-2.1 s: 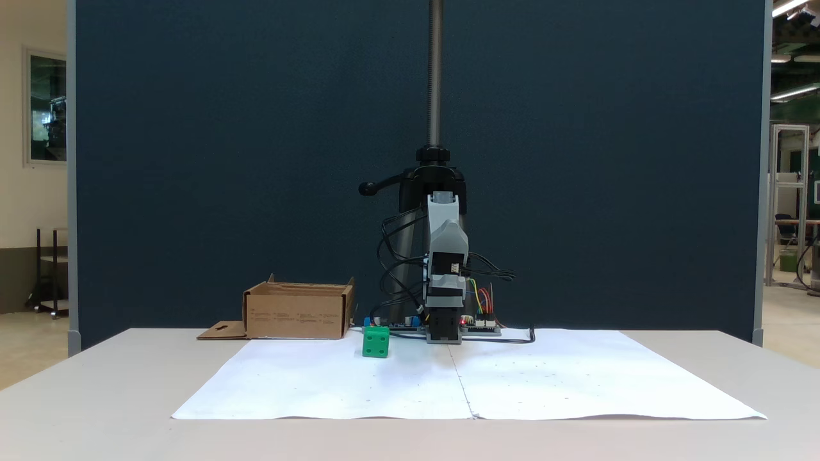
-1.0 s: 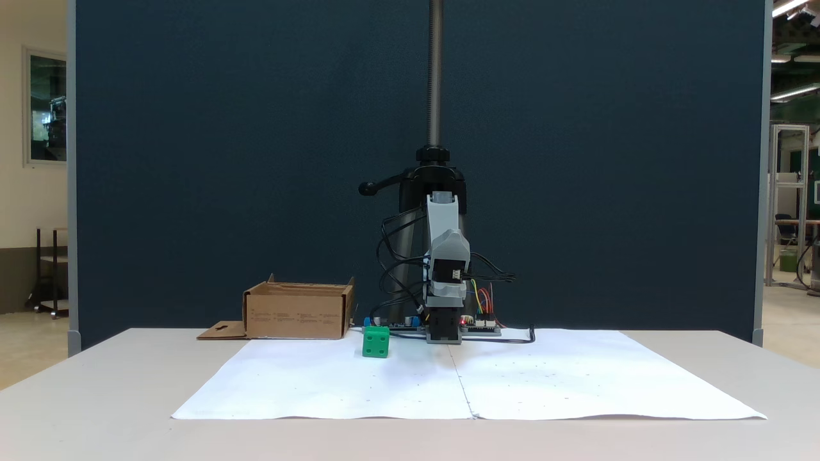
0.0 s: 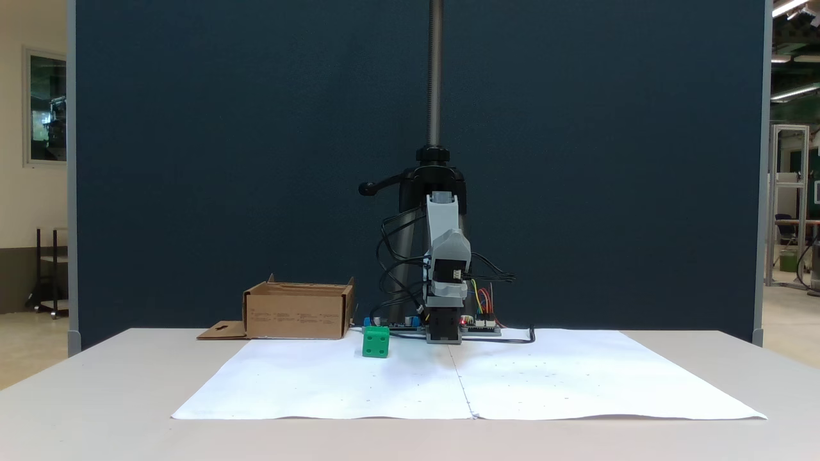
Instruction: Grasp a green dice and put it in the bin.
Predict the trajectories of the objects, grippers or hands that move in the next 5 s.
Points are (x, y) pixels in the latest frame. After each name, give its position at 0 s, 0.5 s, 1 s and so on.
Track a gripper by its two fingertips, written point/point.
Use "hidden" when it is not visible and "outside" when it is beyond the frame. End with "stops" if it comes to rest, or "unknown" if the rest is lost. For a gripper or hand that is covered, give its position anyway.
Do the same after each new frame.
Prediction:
grey robot gripper: (454, 230)/(454, 237) (457, 230)/(457, 237) (461, 230)/(461, 237) (471, 234)/(470, 241) (475, 245)/(472, 263) (464, 261)/(461, 292) (428, 290)/(442, 314) (390, 296)/(428, 312) (370, 289)/(413, 303) (353, 288)/(396, 300) (343, 297)/(382, 302)

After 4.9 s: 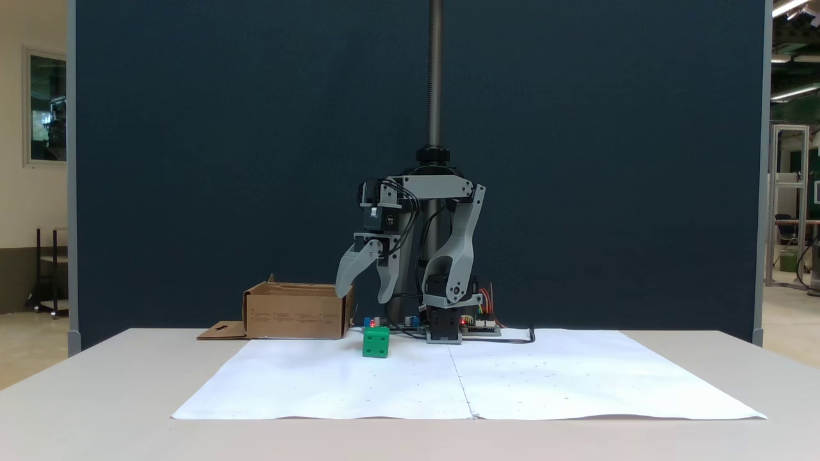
grey robot gripper: (341, 296)/(382, 302) (352, 301)/(382, 302) (363, 311)/(383, 307) (368, 323)/(384, 315) (374, 332)/(386, 323) (368, 342)/(382, 332) (372, 341)/(383, 332) (377, 341)/(384, 333) (375, 344)/(383, 336) (370, 349)/(381, 341) (365, 355)/(379, 346)

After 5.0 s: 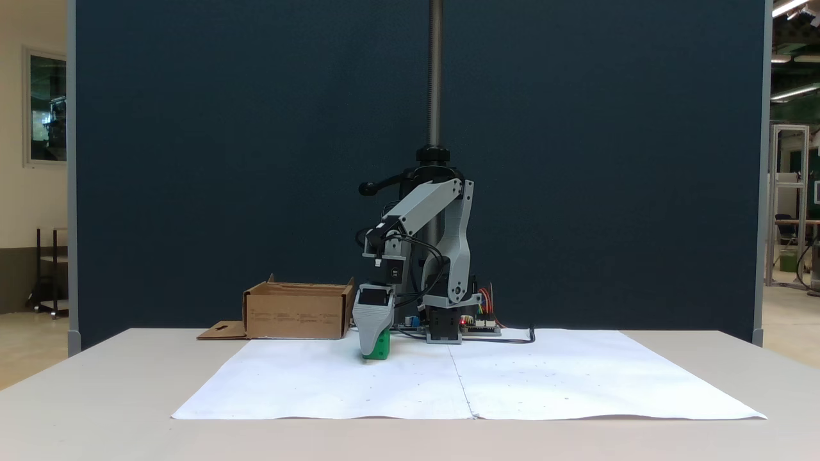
green dice: (375, 344) (375, 344) (365, 328) (309, 254) (281, 234) (299, 264) hidden hidden hidden hidden hidden
grey robot gripper: (365, 355)/(379, 346) (369, 358)/(378, 349) (353, 341)/(365, 337) (288, 247)/(311, 271) (263, 227)/(284, 251) (281, 264)/(307, 278) (270, 261)/(304, 281) (288, 232)/(318, 266) (331, 199)/(351, 248) (416, 223)/(421, 273) (445, 313)/(445, 339)

